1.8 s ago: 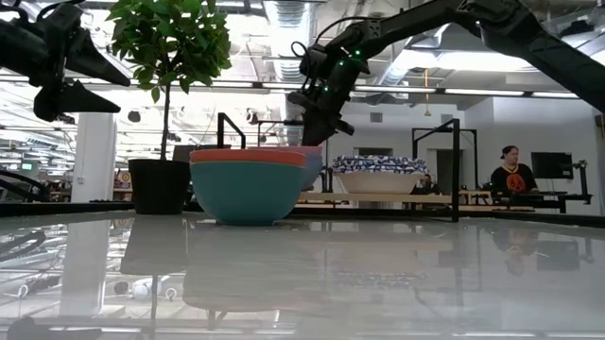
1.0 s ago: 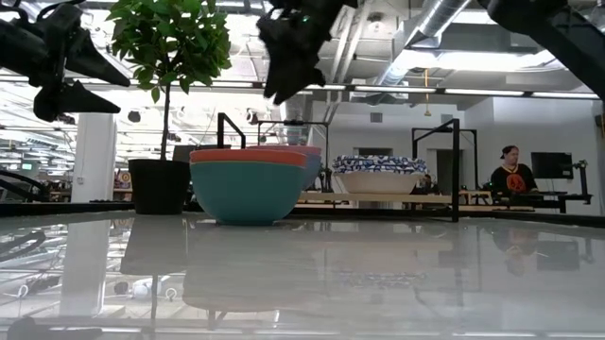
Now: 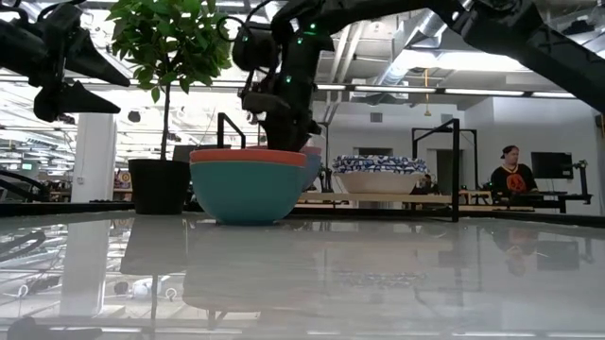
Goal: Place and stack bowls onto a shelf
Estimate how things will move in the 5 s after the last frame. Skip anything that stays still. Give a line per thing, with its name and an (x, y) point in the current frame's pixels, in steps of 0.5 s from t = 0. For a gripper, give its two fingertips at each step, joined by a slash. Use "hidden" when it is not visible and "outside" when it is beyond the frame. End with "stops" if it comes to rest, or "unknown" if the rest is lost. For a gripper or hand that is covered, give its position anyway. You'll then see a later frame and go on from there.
orange bowl: (248, 180) (254, 182) (259, 155) (264, 99) (269, 97) (284, 116) (287, 138) (285, 148) (285, 152) stops
robot's right gripper: (275, 171)/(282, 172) (279, 167)/(280, 167) (283, 143)/(284, 143) (288, 105)/(288, 105) (293, 100)/(294, 100) (310, 113)/(310, 114) (312, 134)/(313, 135) (304, 131)/(308, 133) (288, 85)/(297, 94) (271, 131)/(281, 138) (290, 192)/(300, 192)

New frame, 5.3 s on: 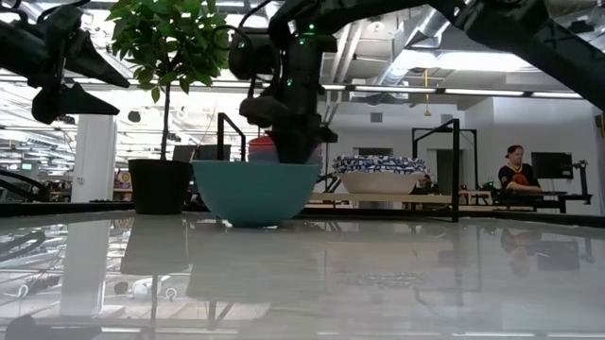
teal bowl: (255, 193) (284, 104) (289, 102) (290, 115) (291, 128) (286, 139) (286, 146) stops
robot's right gripper: (292, 185)/(292, 185) (309, 108)/(309, 109) (314, 106)/(315, 106) (315, 133)/(315, 133) (315, 132)/(316, 133) (306, 141)/(308, 142) (303, 132)/(313, 137) (313, 70)/(321, 78) (360, 10)/(360, 21) (407, 26)/(407, 40) (440, 63)/(439, 77)

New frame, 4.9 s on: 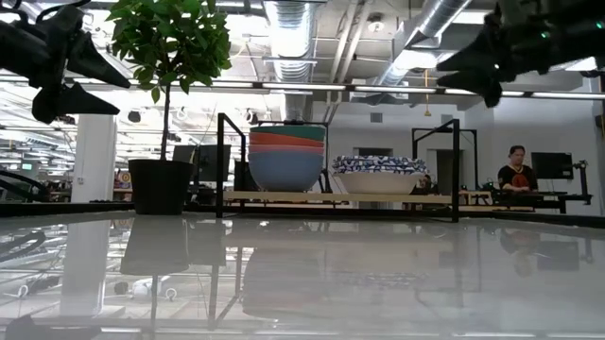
robot's left gripper: (120, 110)/(129, 85) (120, 109)/(130, 85) (120, 109)/(130, 86) (120, 107)/(131, 85) (146, 98)/(132, 63) (126, 73)/(79, 30) stops
robot's right gripper: (434, 65)/(433, 79) (460, 57)/(459, 74) (467, 85)/(463, 99) (463, 99)/(462, 110) stops

